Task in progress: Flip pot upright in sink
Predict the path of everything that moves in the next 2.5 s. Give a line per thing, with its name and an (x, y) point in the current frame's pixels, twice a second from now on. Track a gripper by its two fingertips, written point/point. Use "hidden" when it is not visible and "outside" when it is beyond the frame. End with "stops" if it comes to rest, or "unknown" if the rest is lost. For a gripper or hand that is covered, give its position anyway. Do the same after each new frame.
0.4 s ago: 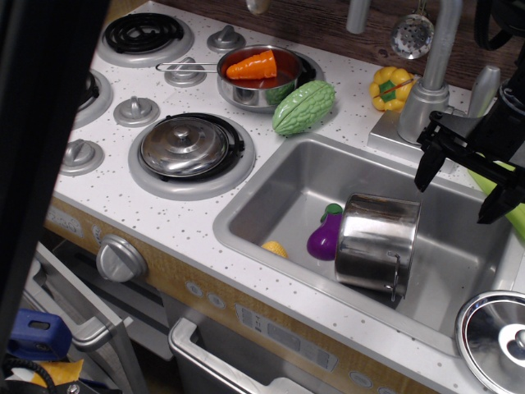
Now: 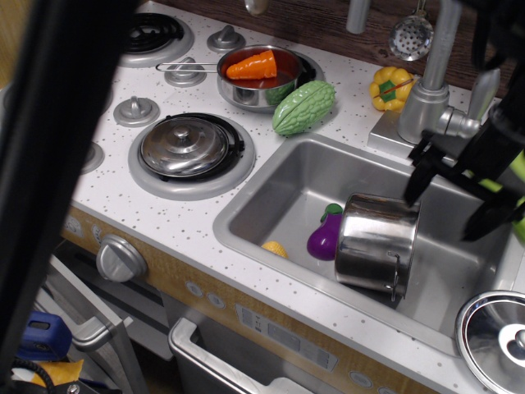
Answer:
steel pot: (378, 245) (378, 245) (378, 245) (374, 245) (367, 241) (402, 272)
black gripper: (409, 204)/(466, 239) (402, 204)/(448, 249) (381, 203)/(418, 252) (357, 207)/(391, 247) (332, 206)/(363, 220) (350, 249)/(368, 253)

